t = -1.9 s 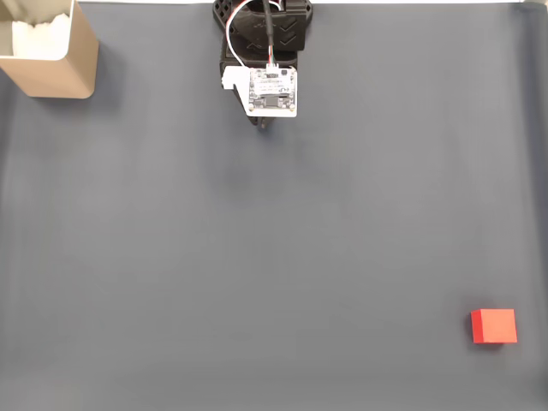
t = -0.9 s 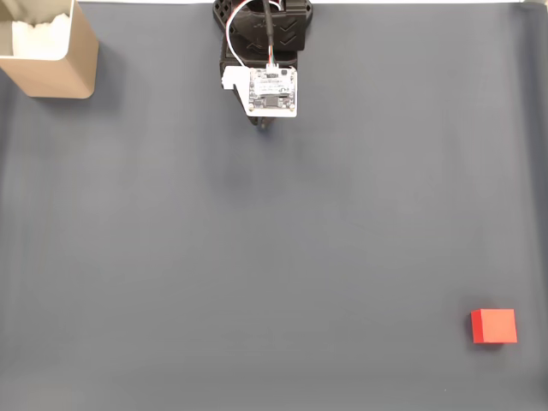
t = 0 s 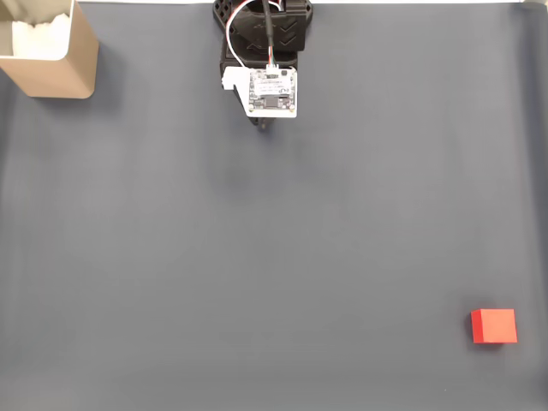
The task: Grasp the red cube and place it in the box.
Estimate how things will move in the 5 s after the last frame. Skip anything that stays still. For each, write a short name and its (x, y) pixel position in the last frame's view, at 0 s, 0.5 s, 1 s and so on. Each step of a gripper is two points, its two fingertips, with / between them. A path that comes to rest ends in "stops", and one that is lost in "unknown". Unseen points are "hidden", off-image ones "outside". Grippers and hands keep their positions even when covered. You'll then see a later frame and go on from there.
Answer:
black robot gripper: (256, 125)/(263, 128) (259, 146)/(267, 148) (277, 156)/(287, 158) (319, 178)/(329, 178) (374, 207)/(387, 205) (409, 245)/(431, 238) (435, 284)/(473, 267) (450, 309)/(502, 284) (462, 320)/(514, 293) (475, 331)/(524, 302) (479, 336)/(526, 306)

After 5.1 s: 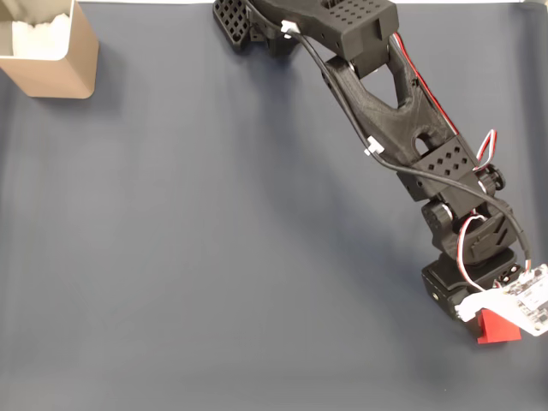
red cube: (497, 325) (500, 322) (502, 321) (504, 321) (495, 317) (479, 311) (446, 305) (338, 295) (201, 251) (97, 185) (45, 121)
black robot gripper: (479, 336)/(527, 307) (486, 338)/(531, 307) (489, 338)/(528, 310) (489, 335)/(523, 314) (478, 329)/(511, 311) (460, 323)/(495, 305) (425, 316)/(464, 300) (314, 302)/(360, 296) (179, 251)/(227, 264) (78, 174)/(117, 207) (32, 105)/(57, 146)

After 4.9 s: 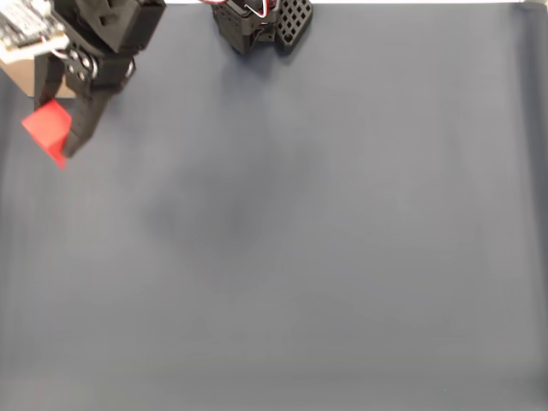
red cube: (51, 132) (17, 76) (6, 43) (13, 16) (25, 3) (26, 3) (27, 2) (45, 34) (49, 43) stops
black robot gripper: (39, 117)/(67, 157) (3, 57)/(18, 103) (1, 22)/(3, 67) (8, 0)/(8, 35) (22, 0)/(16, 17) (23, 0)/(18, 16) (24, 0)/(19, 16) (24, 0)/(21, 36) (24, 0)/(24, 43) outside (23, 69)/(28, 78)

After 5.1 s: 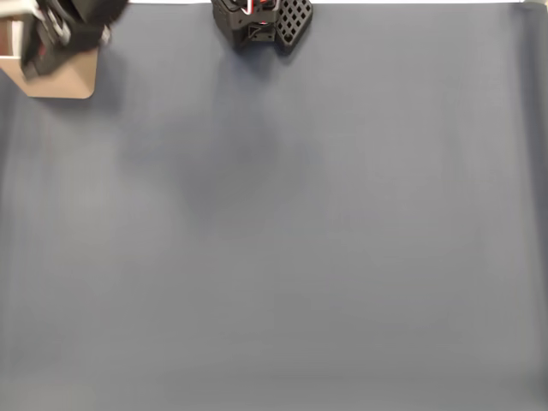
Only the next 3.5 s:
black robot gripper: (23, 69)/(28, 78) (157, 192)/(167, 197) (262, 200)/(272, 203) (265, 174)/(274, 176) (264, 165)/(273, 168) (263, 152)/(272, 154) (263, 138)/(270, 140) (263, 124)/(269, 126)

